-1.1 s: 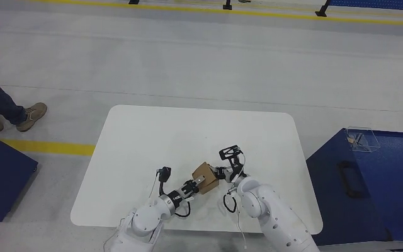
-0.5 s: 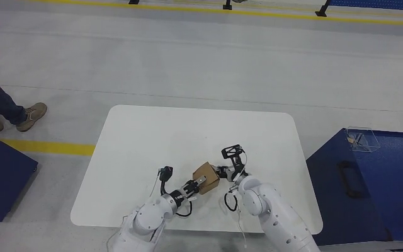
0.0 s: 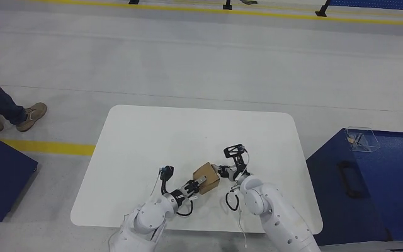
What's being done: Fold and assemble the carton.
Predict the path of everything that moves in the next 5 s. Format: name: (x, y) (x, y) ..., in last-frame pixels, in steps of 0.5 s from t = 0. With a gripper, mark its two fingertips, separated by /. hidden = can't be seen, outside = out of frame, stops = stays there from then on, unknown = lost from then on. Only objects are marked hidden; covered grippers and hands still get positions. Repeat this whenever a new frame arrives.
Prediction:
small brown cardboard carton: (207, 178) (206, 178) (205, 179) (205, 179) (205, 179) (205, 179) (205, 179) (207, 177) (215, 177) (215, 188) (204, 181)
left gripper: (207, 177)/(204, 182) (206, 177)/(204, 182) (203, 169)/(201, 173) (204, 172)/(182, 167) (209, 181)/(183, 161) (213, 190)/(194, 159) (210, 190)/(193, 161) (210, 187)/(198, 165) (216, 183)/(203, 167) (215, 185)/(205, 180) (211, 169)/(176, 152)
right gripper: (212, 164)/(212, 166) (212, 163)/(212, 165) (210, 168)/(210, 171) (212, 165)/(212, 168) (217, 162)/(217, 165) (220, 160)/(220, 162) (220, 159)/(220, 162) (220, 159)/(220, 162) (230, 152)/(229, 154) (236, 150)/(235, 152) (236, 150)/(235, 152)

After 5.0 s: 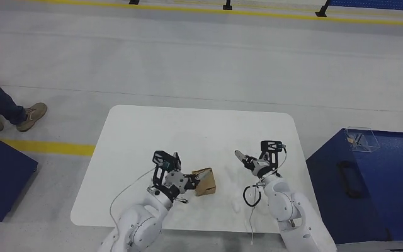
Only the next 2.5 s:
left gripper: (211, 169)/(176, 152) (215, 173)/(208, 165) (213, 171)/(210, 168) (209, 173)/(207, 171) (209, 170)/(208, 167) (218, 173)/(198, 159)

